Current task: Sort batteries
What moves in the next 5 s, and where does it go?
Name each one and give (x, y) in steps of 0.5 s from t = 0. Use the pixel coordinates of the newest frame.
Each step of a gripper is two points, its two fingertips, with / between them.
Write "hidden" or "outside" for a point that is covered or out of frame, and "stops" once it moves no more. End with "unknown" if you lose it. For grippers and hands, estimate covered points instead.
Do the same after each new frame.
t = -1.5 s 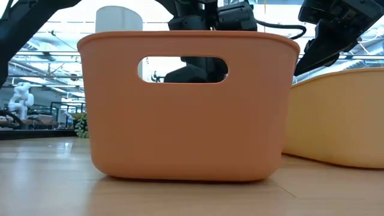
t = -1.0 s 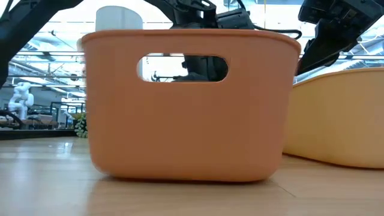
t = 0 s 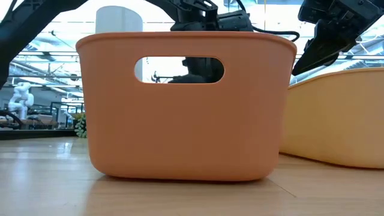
left gripper: (182, 149)/(196, 149) (186, 150)/(199, 150) (190, 151)/(203, 151) (192, 152)/(209, 152) outside outside outside outside outside outside outside

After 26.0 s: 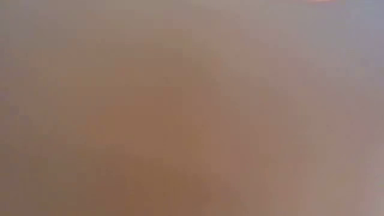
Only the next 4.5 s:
orange plastic basket: (192, 108) (192, 108) (192, 108) (192, 108) (192, 108) (192, 108) (187, 108) (142, 108) (107, 111) (139, 118)
left gripper: outside outside outside outside outside outside outside (161, 144)/(175, 143) (153, 141)/(165, 140) (158, 139)/(169, 139)

